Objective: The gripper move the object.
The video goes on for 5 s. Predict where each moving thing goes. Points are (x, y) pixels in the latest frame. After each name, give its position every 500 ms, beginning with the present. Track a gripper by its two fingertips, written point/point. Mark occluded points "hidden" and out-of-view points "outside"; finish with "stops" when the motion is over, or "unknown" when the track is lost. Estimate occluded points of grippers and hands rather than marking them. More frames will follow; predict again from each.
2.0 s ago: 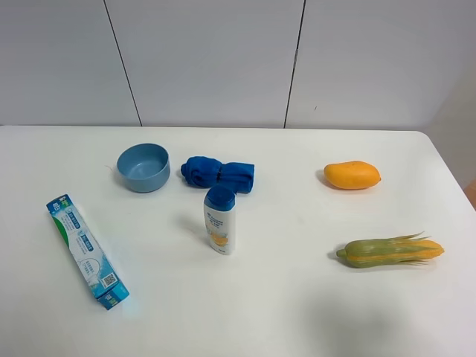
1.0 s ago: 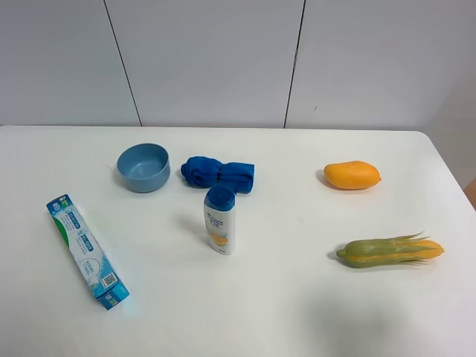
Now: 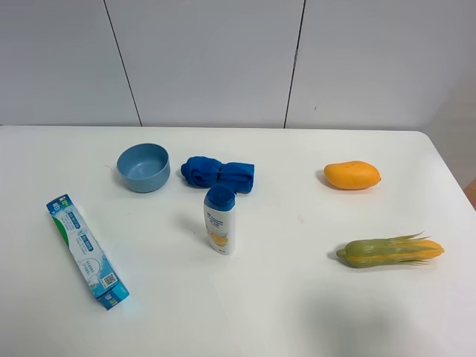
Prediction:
black robot gripper: outside outside outside outside (463, 40)/(465, 51) (388, 62)/(390, 70) (308, 108)/(320, 114) (226, 156)/(250, 160) (214, 177)/(233, 185) (221, 180)/(234, 193) (223, 178)/(235, 195)

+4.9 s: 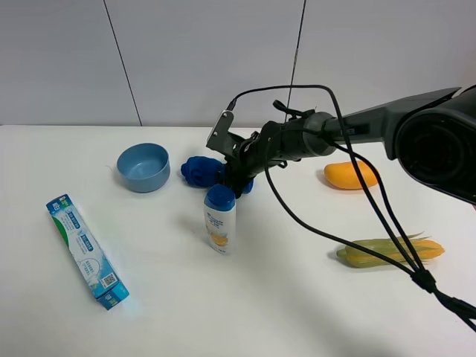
rolled blue towel: (218, 174) (214, 144) (246, 97) (339, 81) (416, 73) (416, 103) (414, 125) (423, 128) (414, 141) (411, 150) (408, 159)
black robot gripper: (223, 179)/(236, 196) (220, 153)/(229, 170) (245, 107)/(255, 127) (316, 81)/(335, 103) (377, 65)/(404, 87) (387, 97)/(408, 115) (391, 120)/(408, 134) (406, 125)/(418, 138) (402, 135)/(413, 147) (405, 137)/(430, 145) (409, 140)/(447, 143)

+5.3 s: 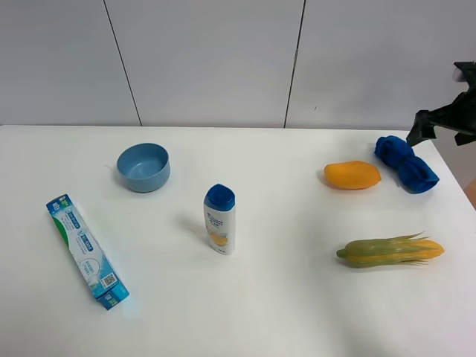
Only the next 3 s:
black robot gripper: (411, 141)/(458, 141) (449, 135)/(475, 137) outside outside outside (464, 275)/(463, 284) (470, 275)/(468, 285)

